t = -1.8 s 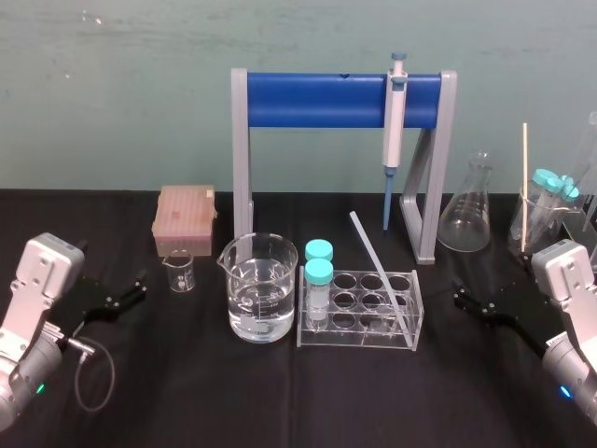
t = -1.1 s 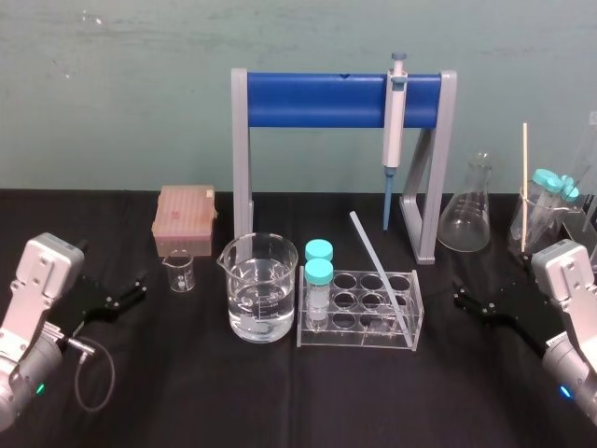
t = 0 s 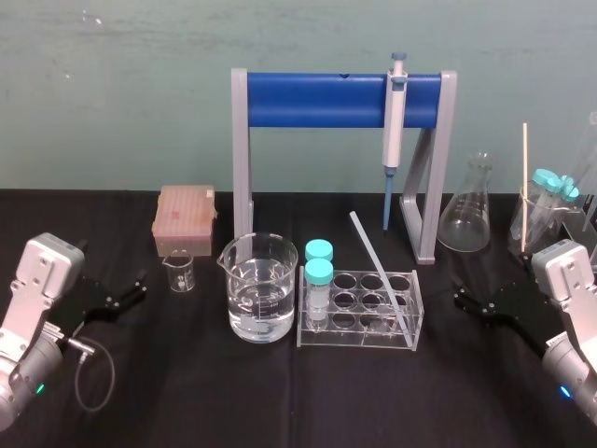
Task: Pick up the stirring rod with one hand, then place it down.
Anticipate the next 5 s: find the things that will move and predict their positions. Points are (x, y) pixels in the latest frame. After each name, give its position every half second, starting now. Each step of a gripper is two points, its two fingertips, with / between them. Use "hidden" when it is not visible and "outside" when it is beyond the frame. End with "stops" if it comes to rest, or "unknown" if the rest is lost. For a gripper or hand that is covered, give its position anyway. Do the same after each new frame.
translucent white stirring rod: (382, 279) (382, 279) (382, 279) (382, 279) (382, 279) (382, 279) (383, 278) (385, 273) (393, 232) (402, 180) (405, 188)
robot's right gripper: (453, 280)/(504, 254) (424, 248)/(473, 215) (371, 232)/(414, 195) (348, 245)/(386, 214) (341, 252)/(377, 224) (342, 250)/(377, 223) (350, 244)/(369, 228) (361, 239)/(364, 236) (370, 192)/(374, 189) (397, 126)/(402, 123) (400, 163)/(405, 160)

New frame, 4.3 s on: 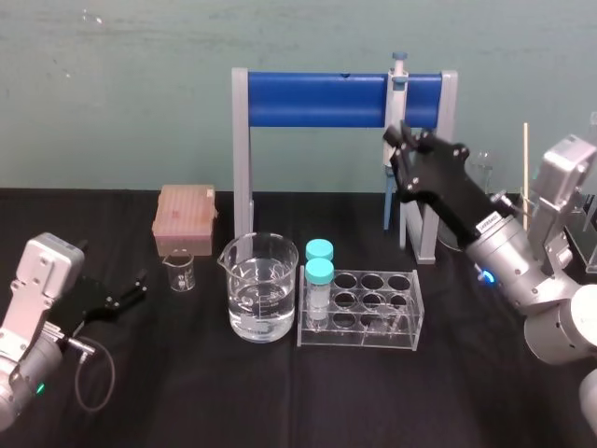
translucent white stirring rod: (401, 177) (404, 185) (407, 192) (409, 198) (409, 197) (409, 197) (409, 197) (409, 197) (409, 197) (409, 197) (408, 205)
robot's right gripper: (388, 128)/(393, 125) (399, 152)/(403, 148) (400, 162)/(404, 159) stops

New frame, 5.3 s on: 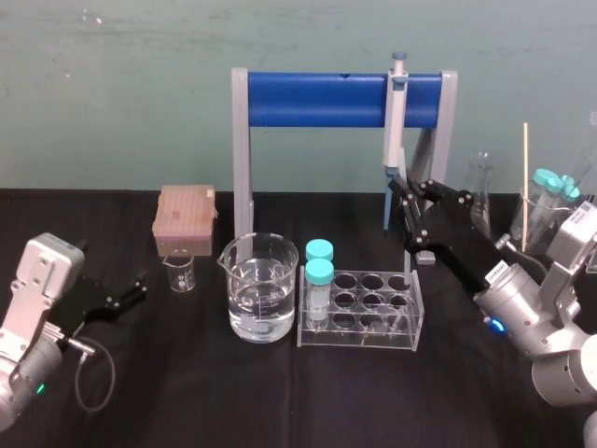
translucent white stirring rod: (405, 217) (401, 231) (396, 242) (392, 254) (388, 264) (387, 265) (386, 268) (385, 272) (383, 277) stops
robot's right gripper: (392, 180)/(397, 177) (390, 193)/(394, 190) (382, 204)/(386, 201) (374, 218)/(378, 215) (372, 230)/(376, 227) (372, 231)/(375, 228) (366, 232)/(377, 223) (355, 239)/(385, 215) (376, 201)/(419, 172) (442, 226)/(489, 213) (439, 253)/(485, 242)

